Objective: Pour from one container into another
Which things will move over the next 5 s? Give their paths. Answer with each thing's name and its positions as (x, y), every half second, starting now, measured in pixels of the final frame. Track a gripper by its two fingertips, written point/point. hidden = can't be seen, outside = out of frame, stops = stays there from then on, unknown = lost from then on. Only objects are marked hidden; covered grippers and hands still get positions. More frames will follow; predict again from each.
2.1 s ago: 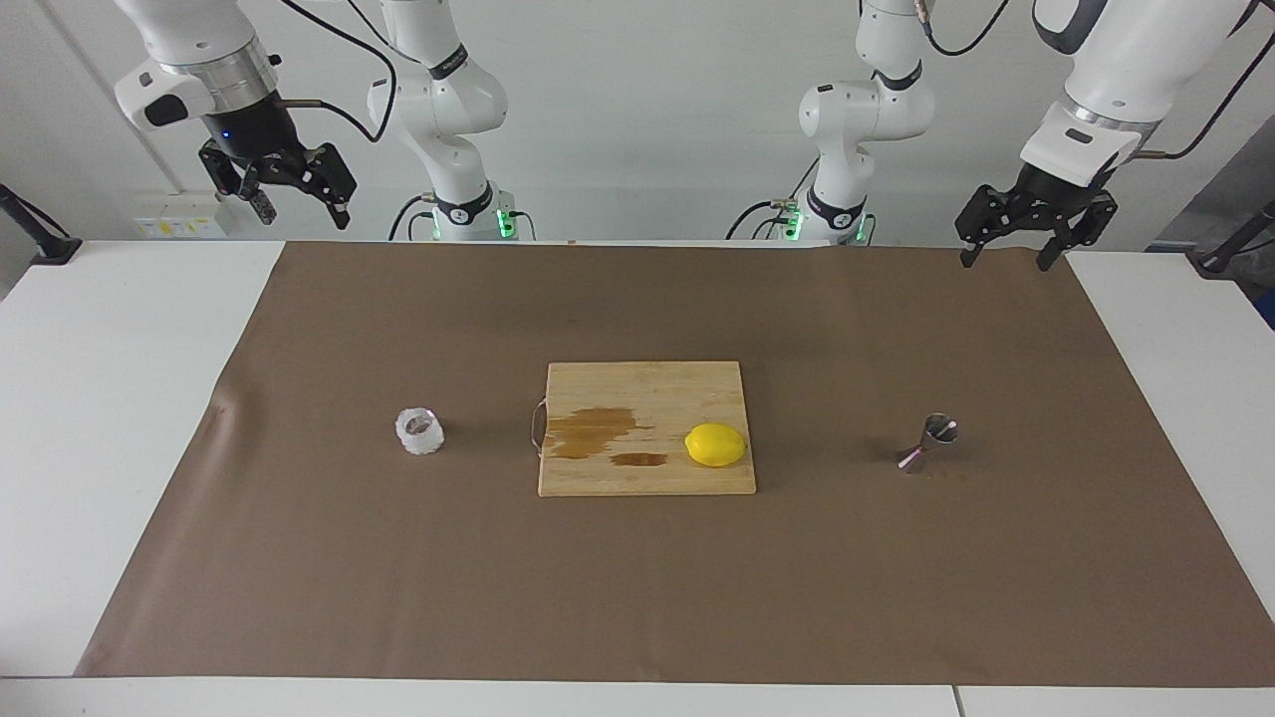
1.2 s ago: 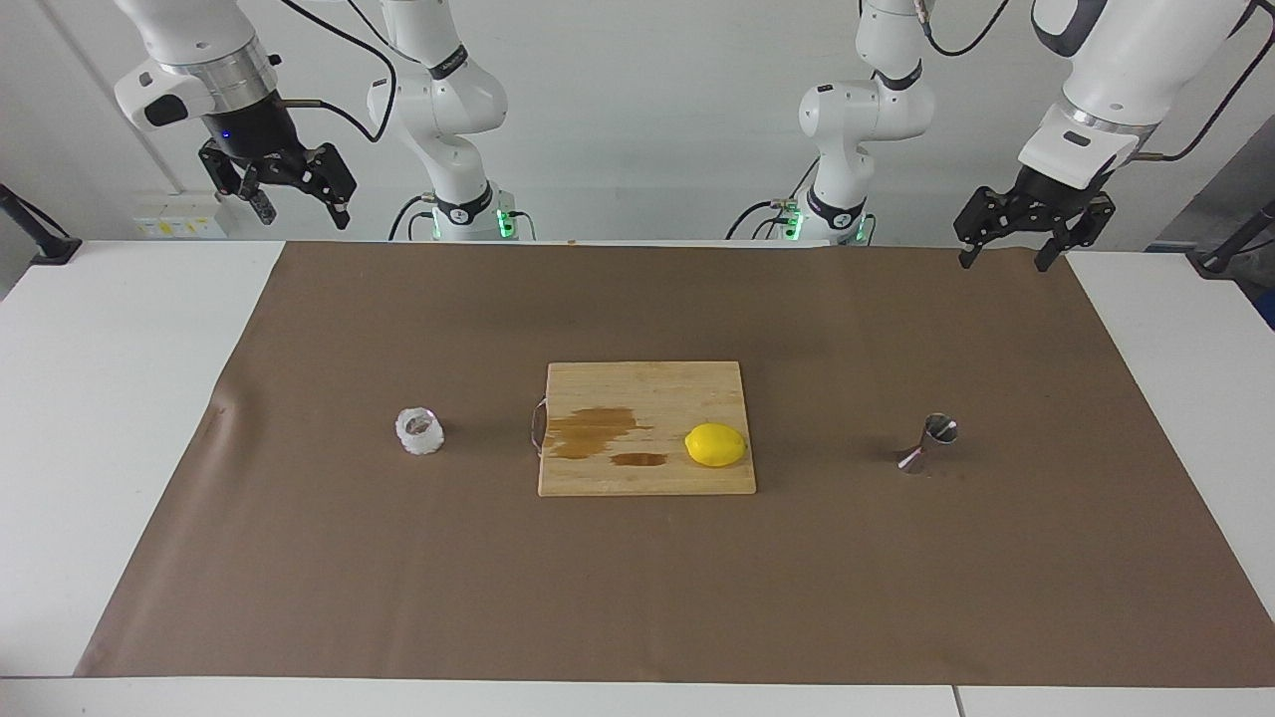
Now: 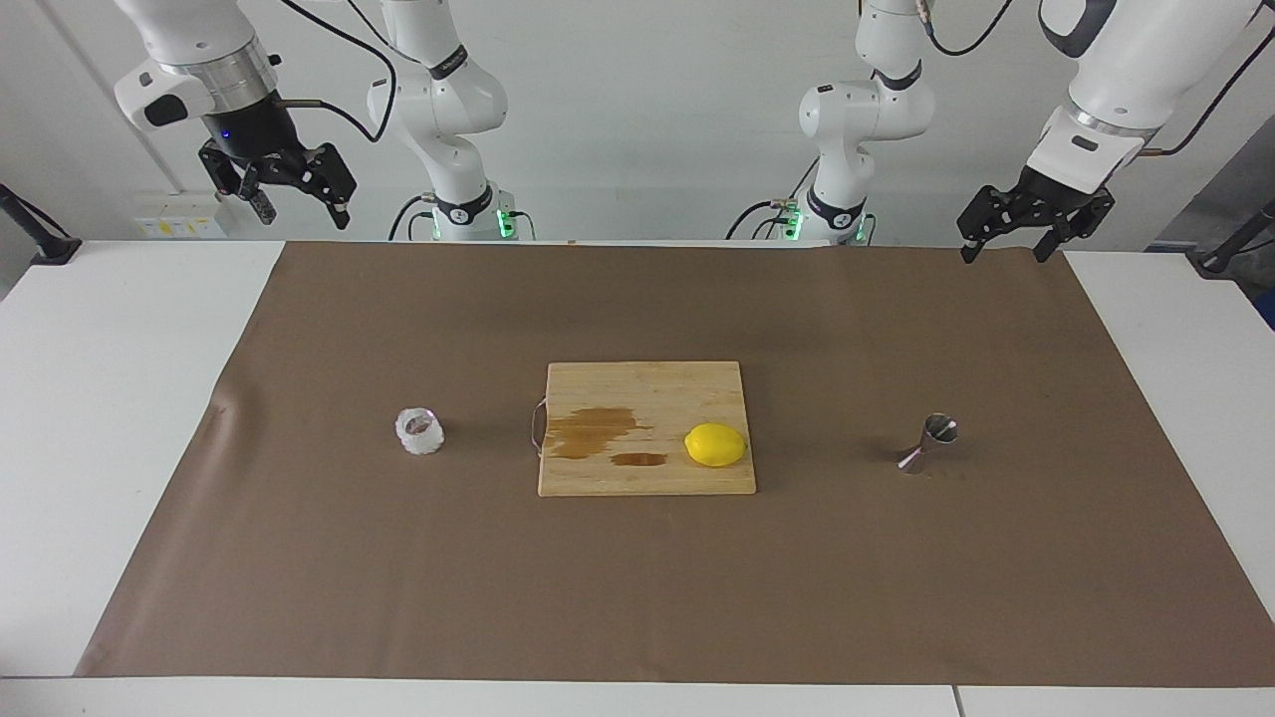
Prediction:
robot's left gripper: (972, 257)/(1040, 256) (991, 309)/(1053, 304) (1027, 405)/(1060, 379) (1047, 427)/(1035, 384) (1028, 424)/(1003, 376) (1014, 414)/(984, 367) (1005, 417)/(976, 371) (1009, 413)/(980, 368) (1000, 439)/(965, 391) (991, 453)/(954, 404) (973, 452)/(939, 403)

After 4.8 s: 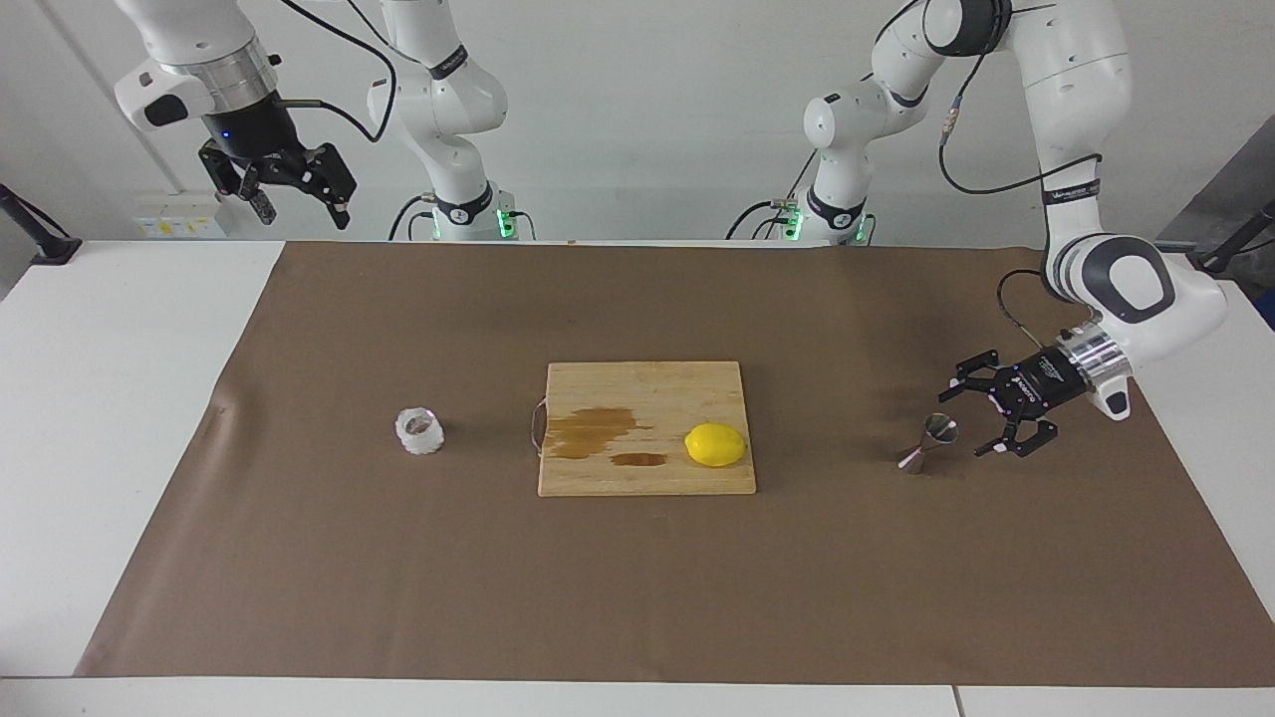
metal jigger: (926, 444) (926, 444) (926, 444) (926, 444) (926, 444) (925, 441) (926, 439) (920, 435) (879, 416) (773, 389) (679, 383)
robot's left gripper: (978, 453)/(943, 404) (967, 453)/(934, 404) (960, 453)/(927, 404) (953, 452)/(922, 403) (951, 452)/(920, 404) (937, 445)/(919, 415) (935, 443)/(920, 418) (932, 444)/(915, 418) (896, 429)/(882, 401) (771, 392)/(767, 365) (670, 386)/(666, 360)

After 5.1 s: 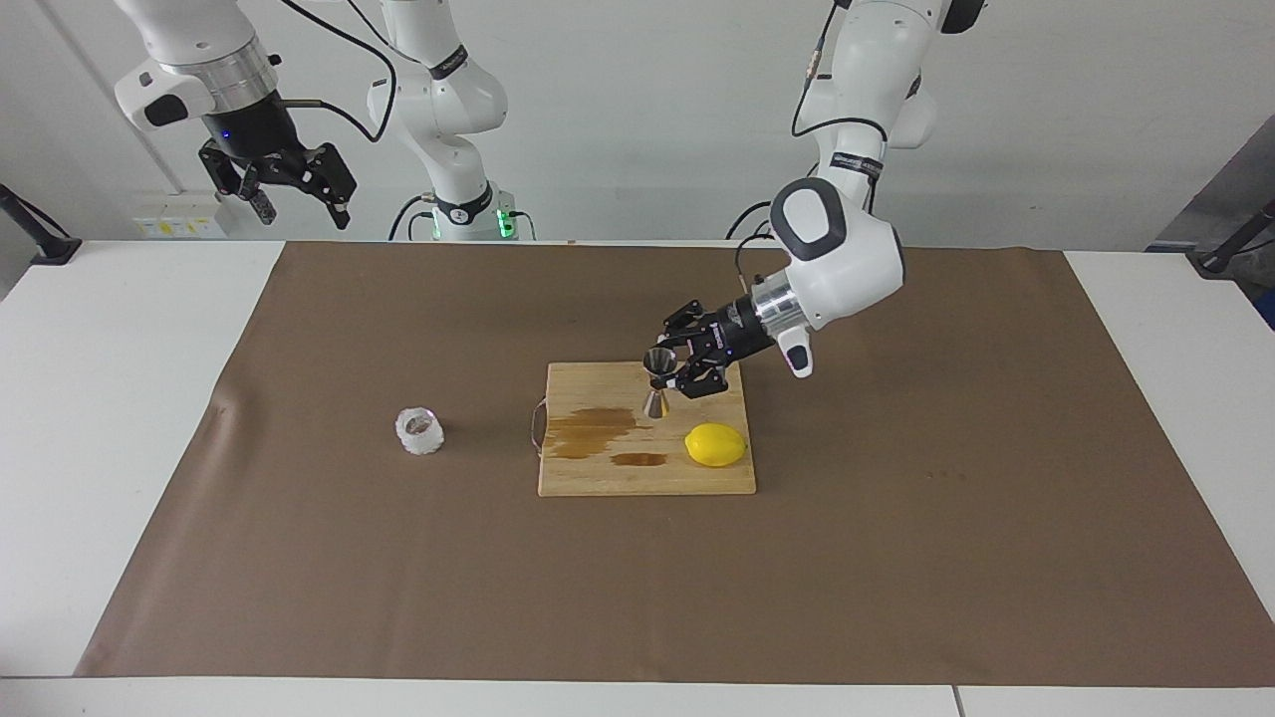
metal jigger: (657, 382) (622, 388) (598, 386) (592, 391) (592, 394) (594, 394) (599, 389) (600, 390) (602, 394) (592, 402) (592, 402)
robot's left gripper: (653, 389)/(647, 362) (626, 399)/(611, 374) (598, 396)/(583, 373) (590, 402)/(576, 378) (590, 403)/(577, 380) (590, 403)/(577, 382) (586, 398)/(580, 389) (586, 400)/(581, 390) (585, 405)/(579, 395) stops

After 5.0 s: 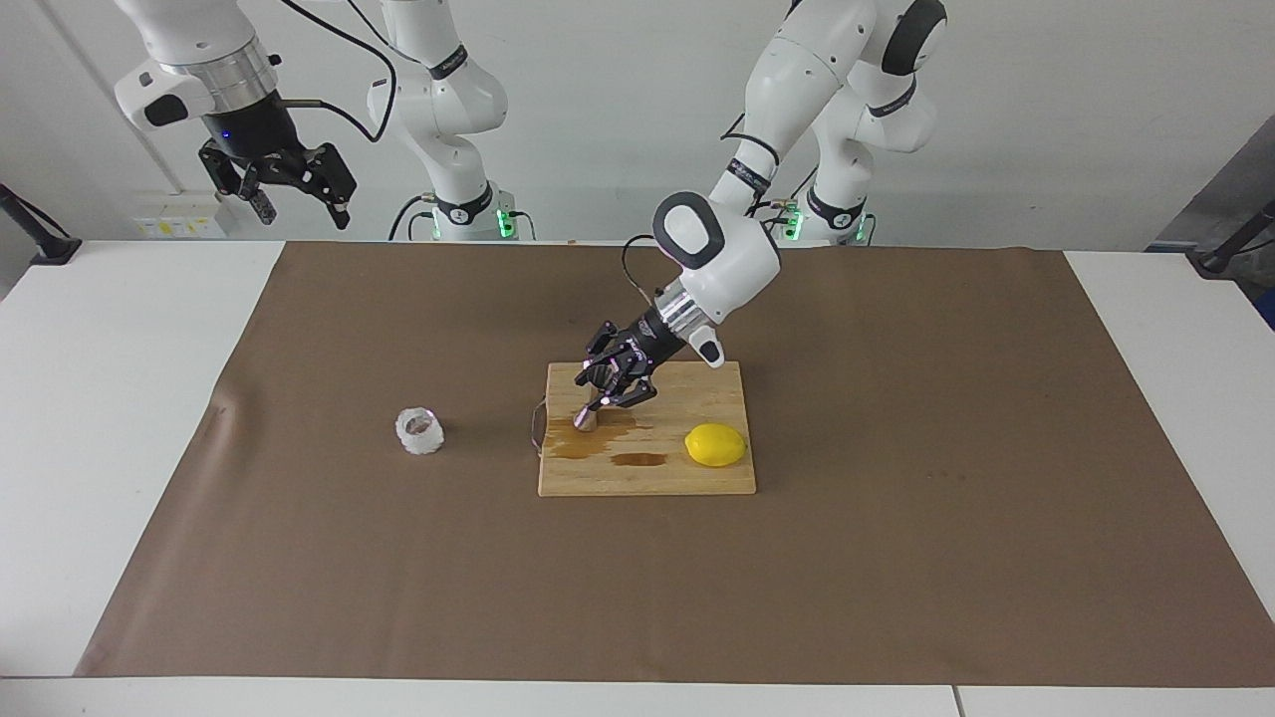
robot's left gripper: (589, 411)/(577, 388) (593, 415)/(575, 382) (594, 415)/(570, 371) (591, 414)/(568, 371) (590, 403)/(569, 360) (603, 374)/(585, 332) (660, 375)/(662, 333) (714, 373)/(732, 334) (800, 378)/(827, 344) (894, 361)/(935, 341) (941, 318)/(999, 310)
robot's right gripper: (273, 219)/(342, 223) (273, 219)/(342, 223) (273, 219)/(342, 223) (275, 214)/(343, 219) (262, 203)/(329, 208) (265, 242)/(333, 214) (265, 328)/(313, 285) (325, 422)/(358, 373) (385, 447)/(405, 398) (417, 453)/(431, 404) (422, 454)/(434, 408)

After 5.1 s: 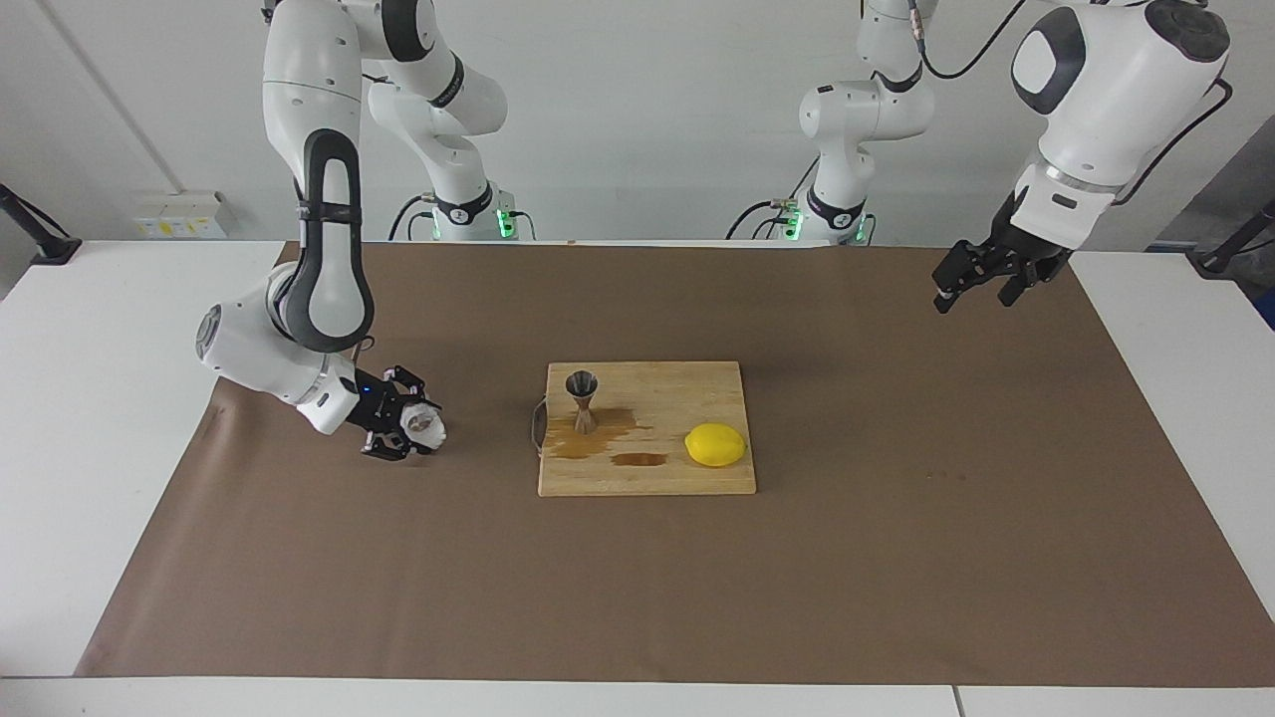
small clear glass cup: (422, 426) (445, 421) (486, 402) (518, 386) (540, 381) (555, 378) stops
robot's left gripper: (945, 308)/(1004, 301) (965, 266)/(1030, 263) (965, 260)/(1030, 258) stops
robot's right gripper: (427, 452)/(437, 411) (447, 446)/(452, 419) (501, 421)/(508, 393) (513, 414)/(521, 386) (531, 408)/(539, 381) (546, 405)/(553, 379) stops

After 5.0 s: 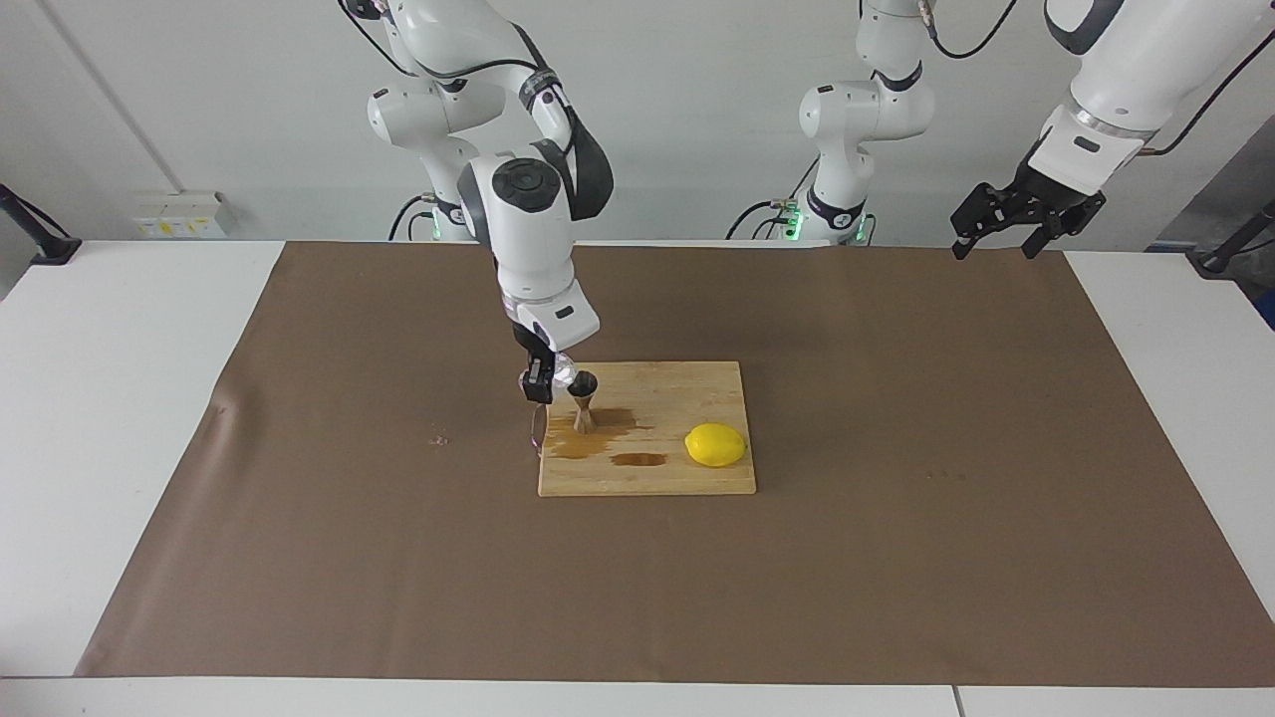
small clear glass cup: (556, 372) (552, 369) (530, 367) (472, 385) (432, 408) (430, 428) stops
robot's right gripper: (546, 401)/(553, 376) (541, 399)/(550, 374) (531, 393)/(542, 366) (466, 410)/(479, 382) (434, 435)/(447, 409) (436, 455)/(447, 430) (428, 462)/(446, 420) (413, 446)/(435, 398) (373, 403)/(411, 357) (357, 390)/(412, 363) (339, 332)/(402, 329)

